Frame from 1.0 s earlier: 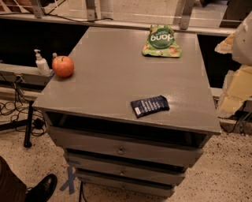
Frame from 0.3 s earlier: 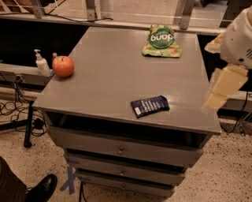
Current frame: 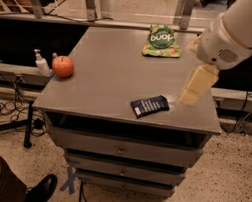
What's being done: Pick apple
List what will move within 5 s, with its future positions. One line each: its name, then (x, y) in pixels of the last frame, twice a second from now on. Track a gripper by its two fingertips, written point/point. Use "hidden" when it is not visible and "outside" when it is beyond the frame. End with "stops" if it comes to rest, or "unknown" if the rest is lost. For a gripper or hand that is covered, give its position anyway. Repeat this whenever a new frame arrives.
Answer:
robot gripper: (182, 105)/(188, 48) (154, 103)/(164, 51) (152, 100)/(163, 48) (126, 93)/(141, 46) (100, 87)/(119, 44) (75, 82)/(98, 43) (62, 79)/(86, 46) (55, 77)/(78, 48) (52, 77)/(73, 52) (53, 76)/(70, 55) (55, 72)/(64, 58)

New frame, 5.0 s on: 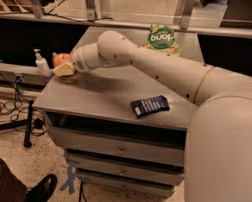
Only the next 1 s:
red apple: (63, 64) (66, 61) (71, 52)
robot gripper: (55, 72)/(64, 58) (57, 69)/(67, 56) (62, 60)/(72, 47)

